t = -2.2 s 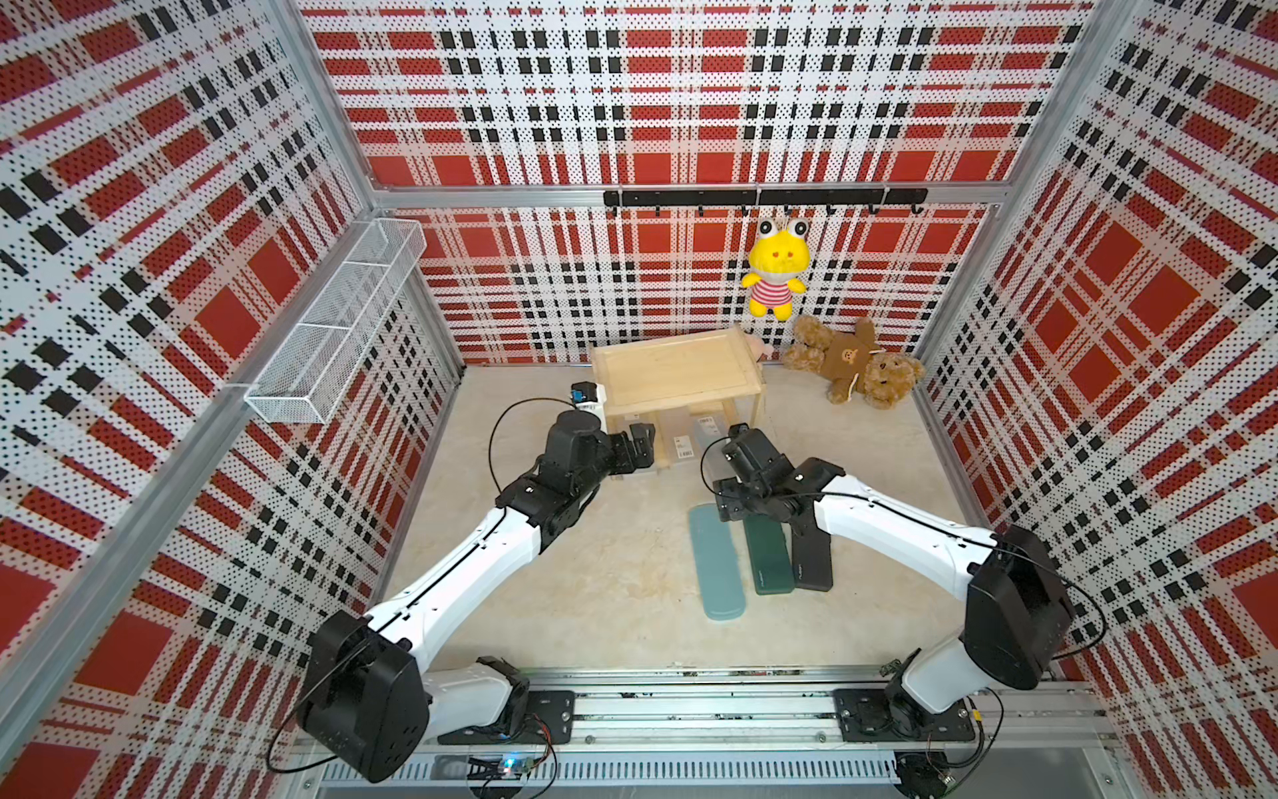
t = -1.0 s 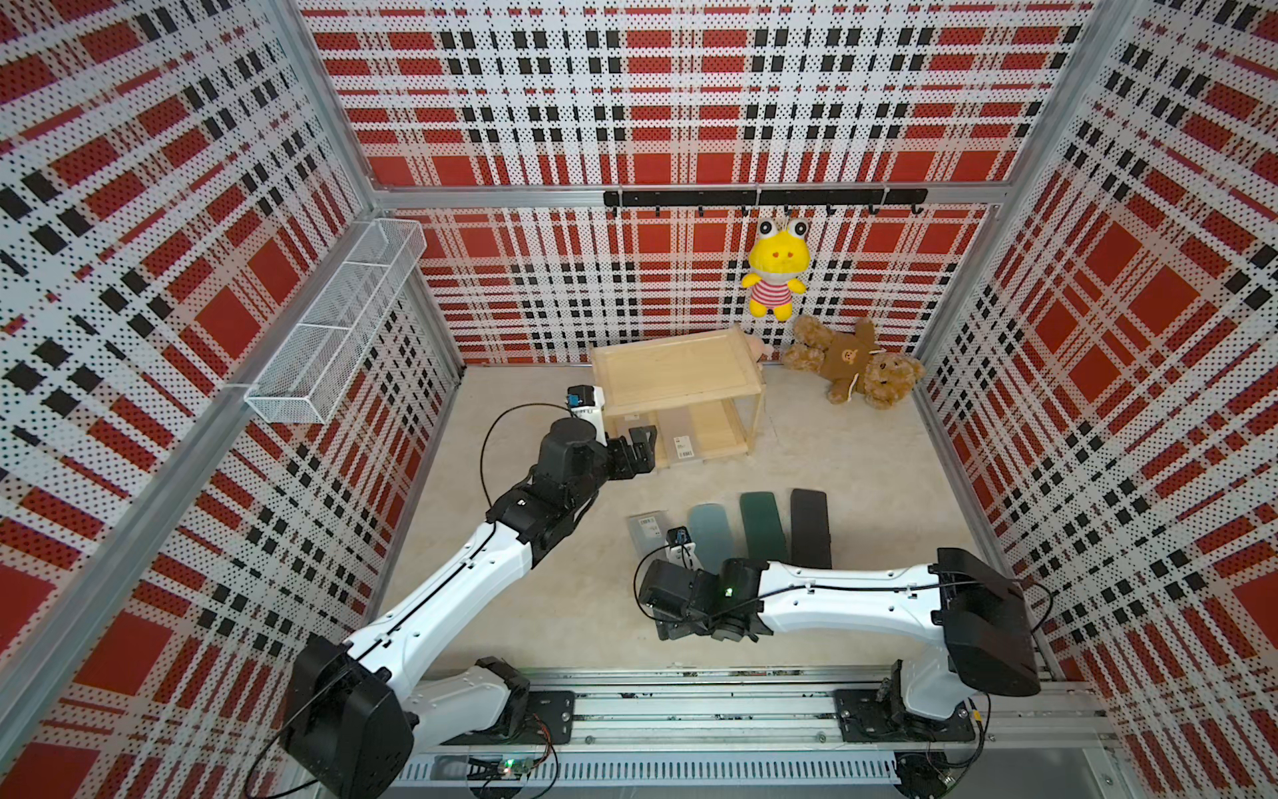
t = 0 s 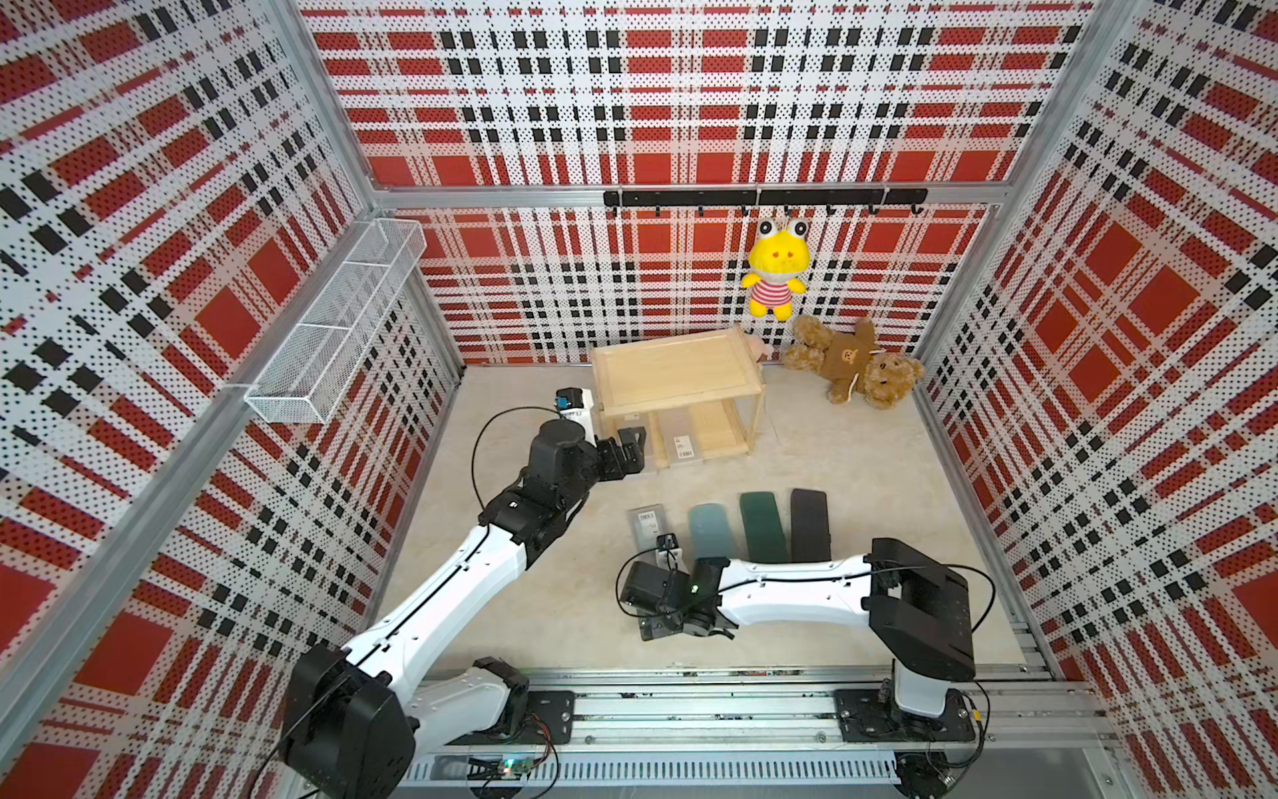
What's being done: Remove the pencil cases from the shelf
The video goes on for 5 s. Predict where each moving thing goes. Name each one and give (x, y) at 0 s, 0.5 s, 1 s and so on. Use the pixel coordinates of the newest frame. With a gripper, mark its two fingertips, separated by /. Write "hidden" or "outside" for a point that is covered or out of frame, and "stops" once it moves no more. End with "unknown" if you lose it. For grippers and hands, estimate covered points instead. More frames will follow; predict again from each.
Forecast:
robot's left gripper: (596, 438)/(643, 431) (593, 442)/(641, 435) (587, 495)/(634, 486) (591, 509)/(638, 499) (608, 528)/(652, 520) (616, 529)/(660, 523) stops
robot's right gripper: (647, 617)/(693, 608) (630, 589)/(683, 575) (699, 494)/(750, 488) (684, 484)/(730, 473) (668, 472)/(711, 459) (664, 465)/(706, 453) (668, 470)/(703, 461) (677, 479)/(705, 472) (669, 466)/(713, 458) (662, 458)/(704, 455) (653, 454)/(696, 449)

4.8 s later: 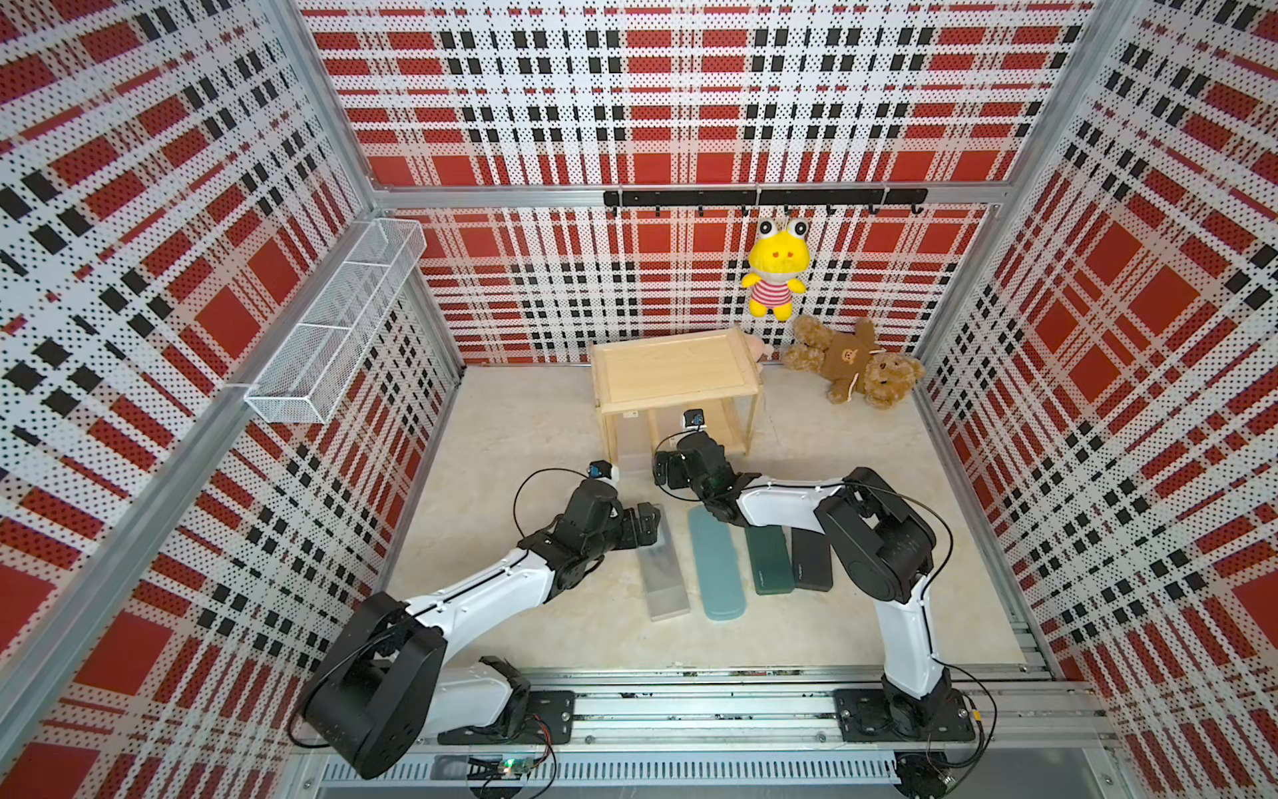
frosted translucent pencil case: (675, 417) (675, 417) (675, 417) (678, 425) (690, 463) (653, 523) (601, 556) (586, 560) (592, 556) stops
robot's left gripper: (615, 520)/(659, 515) (612, 520)/(656, 515) (610, 520)/(654, 515) (609, 519)/(653, 514) (590, 472)/(635, 461) (545, 436)/(590, 419) (535, 441)/(579, 423) (533, 448)/(577, 430) (531, 453)/(575, 435) (533, 457)/(577, 439) (551, 470)/(596, 454)
robot's right gripper: (656, 455)/(699, 451) (651, 449)/(693, 445) (661, 450)/(692, 447) (675, 462)/(707, 459) (678, 473)/(714, 466) (650, 561)/(689, 546) (587, 584)/(625, 570) (565, 589)/(603, 578) (579, 586)/(617, 579) (580, 595)/(630, 584) (593, 536)/(649, 520)

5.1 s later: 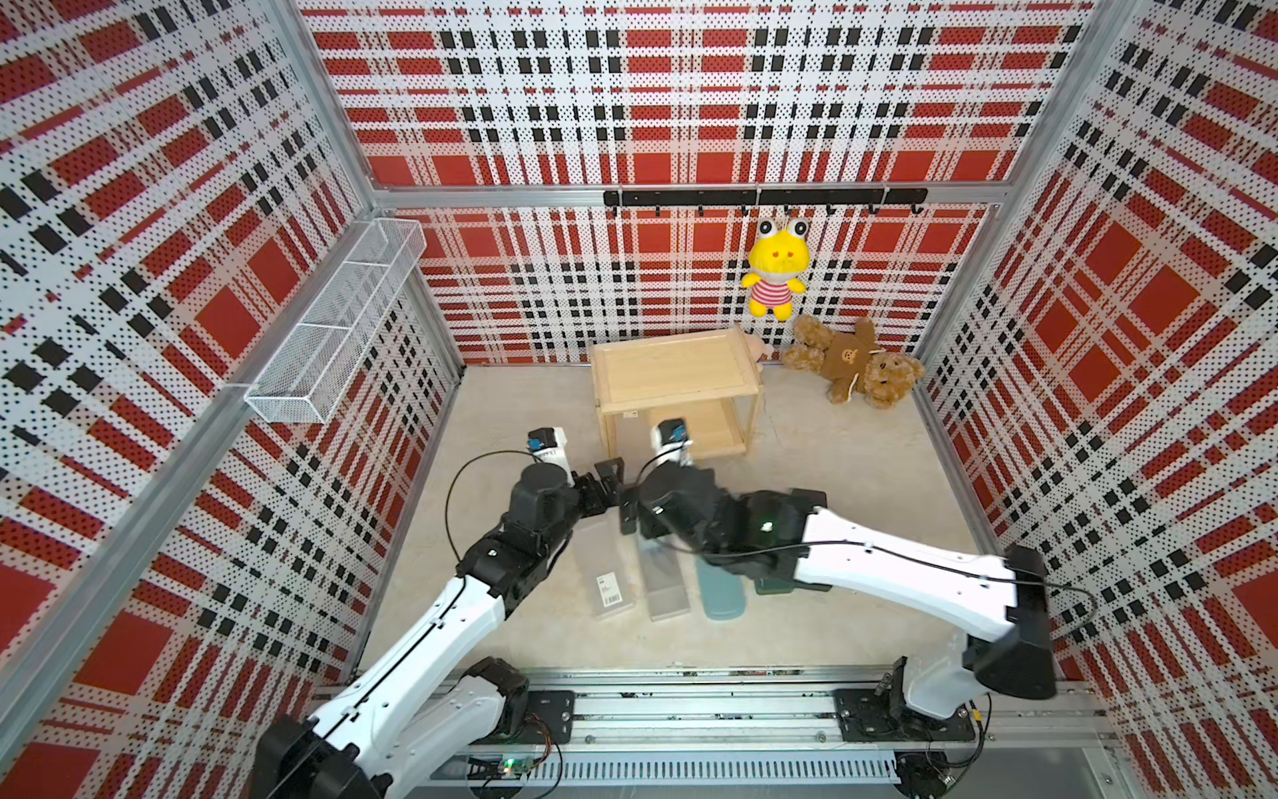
frosted translucent pencil case: (631, 427) (631, 427) (631, 427) (631, 427) (631, 427) (631, 427) (633, 426) (639, 429) (643, 459) (621, 475) (546, 507)
robot's left gripper: (574, 474)/(620, 461) (629, 478)/(679, 472) (643, 464)/(691, 465) (628, 466)/(673, 469) (611, 475)/(656, 476) (611, 471)/(656, 469) (619, 470)/(652, 468) (625, 468)/(661, 466) (621, 488)/(660, 491) (589, 512)/(632, 514) (521, 547)/(566, 538)
robot's right gripper: (619, 489)/(677, 479) (724, 407)/(780, 412) (721, 423)/(775, 426) (718, 431)/(771, 434) (713, 435)/(765, 437) (712, 435)/(764, 438) (711, 435)/(764, 439) (711, 436)/(763, 439) (709, 436)/(760, 439) (703, 428)/(754, 430) (702, 428)/(753, 430)

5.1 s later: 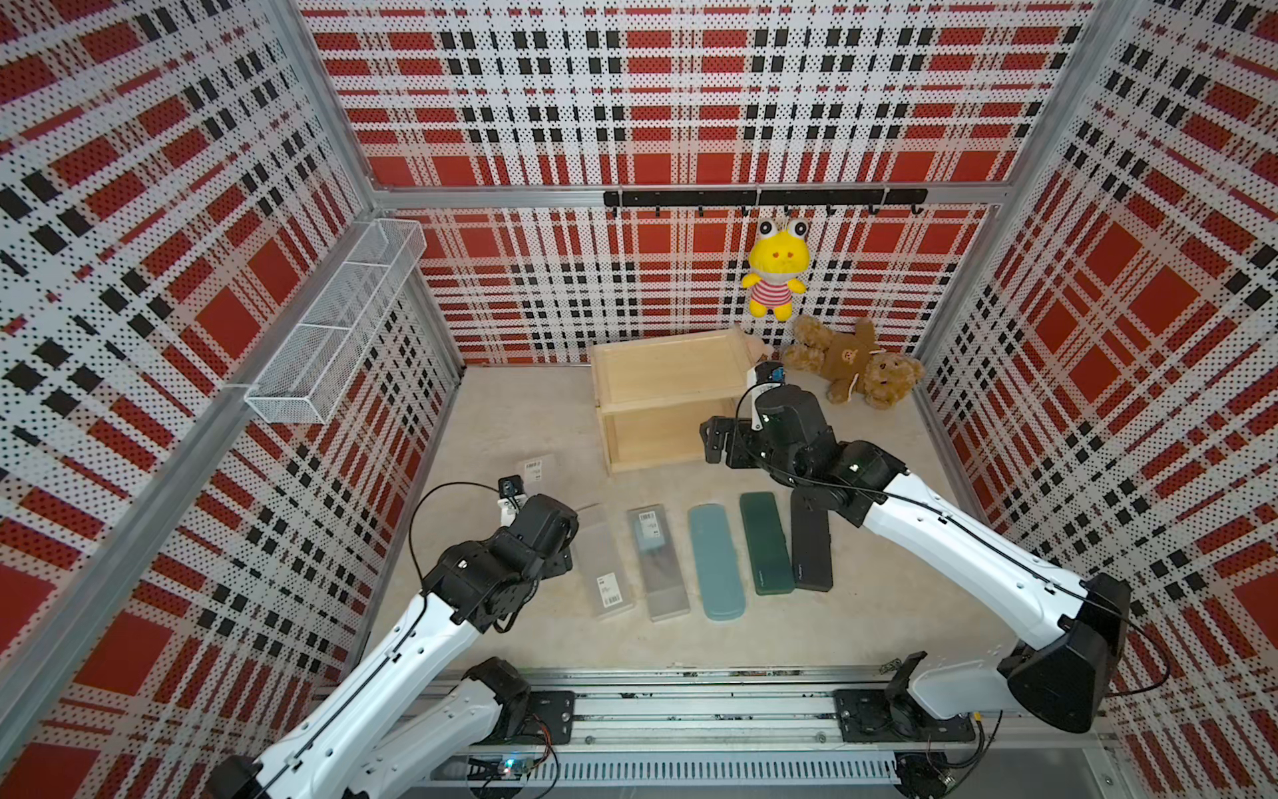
frosted translucent pencil case: (531, 513) (524, 533) (516, 543) (524, 549) stops
robot's left gripper: (513, 551)/(557, 540) (498, 554)/(539, 537) (518, 578)/(555, 555) (525, 590)/(561, 567) (521, 593)/(557, 570) (525, 601)/(565, 575) (526, 543)/(577, 514) (465, 516)/(519, 489) (472, 479)/(523, 459) (479, 476)/(529, 460) (487, 471)/(538, 461)
robot's right gripper: (702, 428)/(753, 429) (701, 427)/(752, 428) (714, 427)/(764, 429) (724, 424)/(773, 427) (726, 420)/(773, 420) (730, 418)/(777, 419) (739, 411)/(787, 412) (776, 393)/(826, 400) (828, 420)/(881, 433) (864, 440)/(918, 457) (862, 450)/(914, 463)

